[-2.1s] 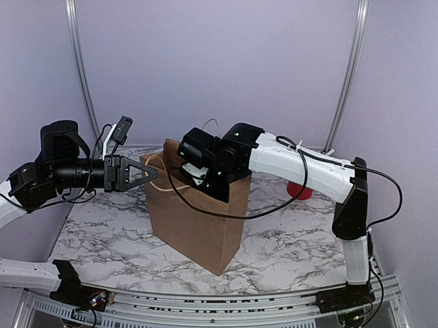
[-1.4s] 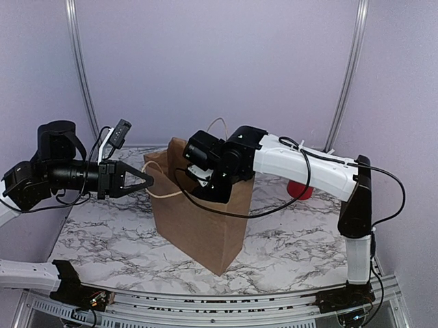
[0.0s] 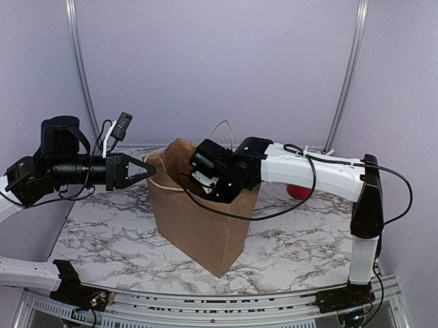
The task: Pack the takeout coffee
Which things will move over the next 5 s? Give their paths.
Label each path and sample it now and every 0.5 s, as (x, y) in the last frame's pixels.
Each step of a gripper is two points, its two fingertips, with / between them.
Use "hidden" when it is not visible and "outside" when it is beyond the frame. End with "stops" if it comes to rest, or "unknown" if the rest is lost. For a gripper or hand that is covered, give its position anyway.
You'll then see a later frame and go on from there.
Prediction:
robot's right gripper: (200, 221)/(218, 211) (200, 221)/(218, 211) (199, 215)/(217, 206) (200, 214)/(218, 203) (203, 230)/(221, 219) (203, 232)/(222, 222) (202, 225)/(221, 214) (204, 222)/(223, 211) (207, 227)/(225, 216) (205, 226)/(223, 215) (201, 226)/(225, 211)

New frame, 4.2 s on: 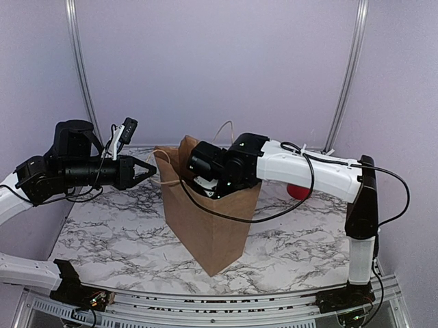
brown paper bag: (207, 203) (207, 203) (208, 201) (208, 199) (209, 196) (205, 198) (200, 199) stops
robot's left gripper: (155, 170)/(155, 170) (155, 170)/(155, 170) (154, 168)/(154, 168) (153, 166)/(154, 166) (151, 161)/(152, 161) (152, 155)/(152, 155) (149, 153)/(149, 153) (147, 152)/(149, 152) (138, 149)/(149, 148) (129, 141)/(148, 137) (107, 133)/(128, 122)
robot's right gripper: (206, 227)/(224, 216) (205, 226)/(223, 215) (199, 223)/(225, 207) (194, 211)/(222, 196) (189, 196)/(219, 182) (176, 187)/(205, 175) (177, 166)/(207, 155) (182, 132)/(212, 124) (209, 104)/(241, 102) (248, 110)/(278, 112) (292, 122)/(319, 131)

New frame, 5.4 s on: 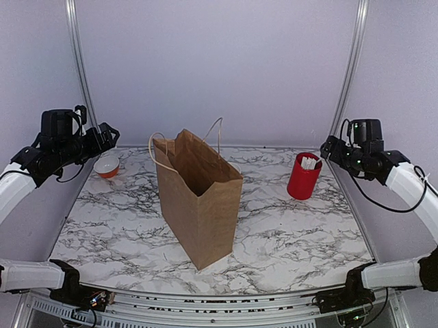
white wrapped straw: (315, 164) (315, 164) (315, 164) (315, 162) (316, 155) (324, 141) (324, 116) (304, 94) (276, 87) (270, 89) (237, 107)
robot's left gripper: (97, 147)/(119, 134) (92, 165)/(116, 157) (88, 161)/(112, 154) (89, 161)/(112, 154) (89, 162)/(113, 154) (91, 162)/(115, 155) stops
robot's right gripper: (322, 147)/(343, 160) (321, 152)/(336, 163) (324, 150)/(333, 157) (330, 145)/(330, 145) (331, 131)/(331, 131) (343, 116)/(343, 116) (351, 94)/(351, 94) (333, 74)/(333, 74) (306, 61)/(306, 61) (304, 61)/(304, 61) (266, 70)/(266, 70)

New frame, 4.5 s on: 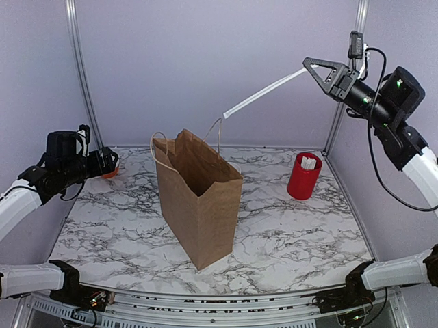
white wrapped straw: (270, 89) (235, 108) (202, 155) (193, 177) (190, 188) (188, 198) stops
robot's left gripper: (93, 164)/(117, 156) (94, 164)/(117, 157) (94, 164)/(117, 157) (94, 164)/(117, 157) (94, 164)/(117, 156) (95, 163)/(118, 156) (96, 163)/(118, 155) (96, 165)/(119, 158) (89, 178)/(113, 171) (77, 185)/(101, 179) (72, 188)/(95, 180)
robot's right gripper: (304, 61)/(304, 61) (262, 72)/(262, 72) (230, 104)/(233, 103) (231, 104)/(251, 100) (275, 144)/(301, 144) (307, 172)/(331, 176) (325, 180)/(349, 185) (320, 180)/(344, 183) (317, 180)/(340, 180) (320, 182)/(343, 183) (320, 181)/(344, 182)

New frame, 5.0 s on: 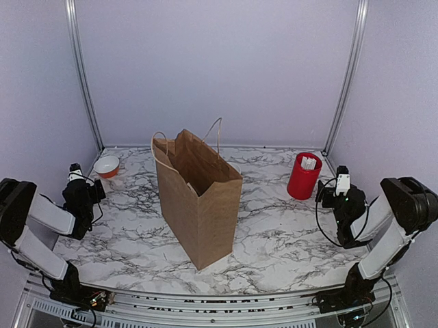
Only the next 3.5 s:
robot's left gripper: (73, 188)/(96, 180) (83, 183)/(106, 179) stops

